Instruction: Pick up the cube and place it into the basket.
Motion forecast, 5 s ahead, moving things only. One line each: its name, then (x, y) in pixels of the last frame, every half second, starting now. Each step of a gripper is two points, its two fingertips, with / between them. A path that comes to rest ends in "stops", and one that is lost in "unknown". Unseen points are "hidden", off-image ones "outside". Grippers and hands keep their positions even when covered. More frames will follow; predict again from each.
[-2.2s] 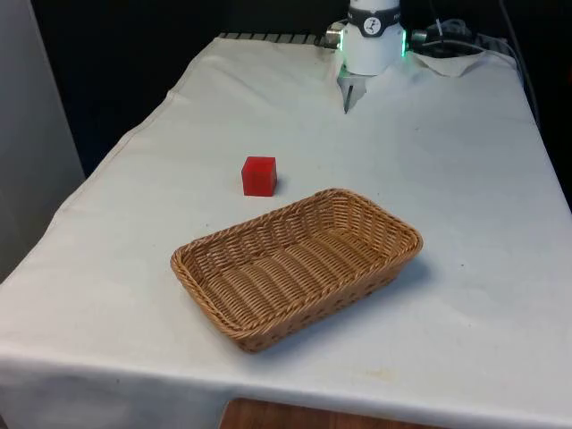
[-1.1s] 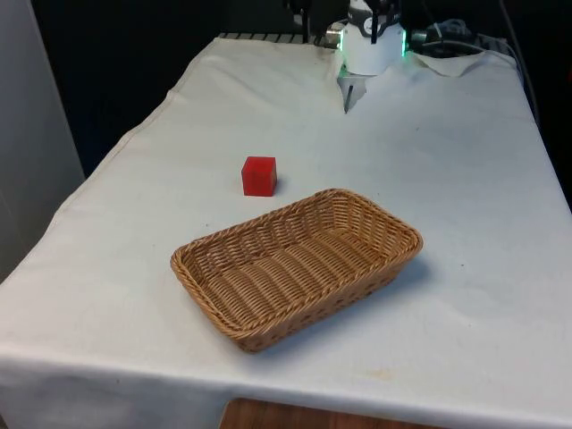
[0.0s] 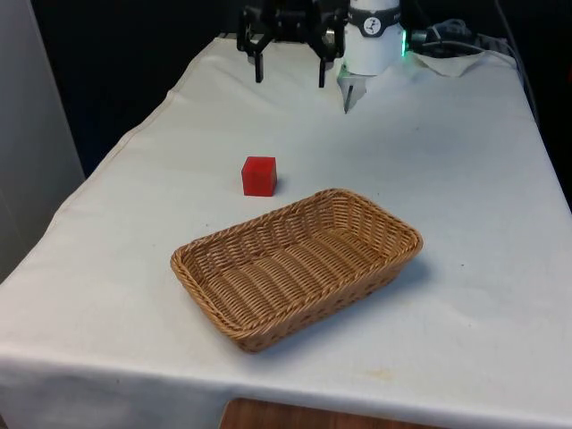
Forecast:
black two-finger gripper: (259, 81)/(322, 87) (246, 102)/(305, 109) (232, 117)/(290, 125) (224, 129)/(281, 136) (226, 142)/(281, 147) (233, 158)/(288, 161) (233, 170)/(287, 172) (231, 173)/(284, 177) (234, 176)/(279, 179) (240, 181)/(273, 183) (241, 171)/(275, 173)

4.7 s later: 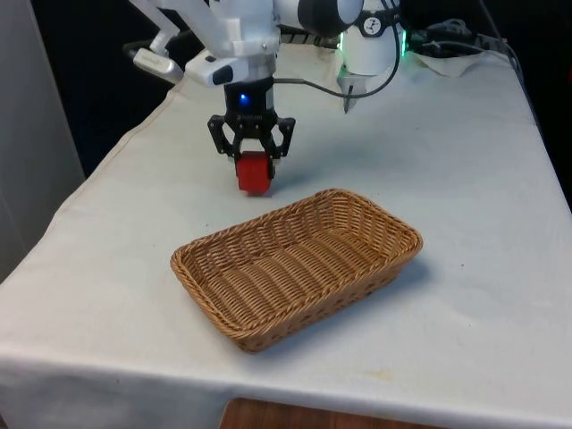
red cube: (253, 172) (260, 163) (267, 156) (274, 156) (279, 171) (283, 193) (287, 223) (291, 241) (295, 251) (298, 257) (298, 257)
black two-finger gripper: (238, 175)/(271, 178) (243, 168)/(278, 169) (250, 161)/(287, 162) (256, 162)/(296, 163) (259, 177)/(301, 179) (262, 199)/(306, 201) (266, 228)/(310, 229) (268, 242)/(318, 243) (267, 246)/(329, 247) (265, 236)/(335, 236) (261, 204)/(332, 202)

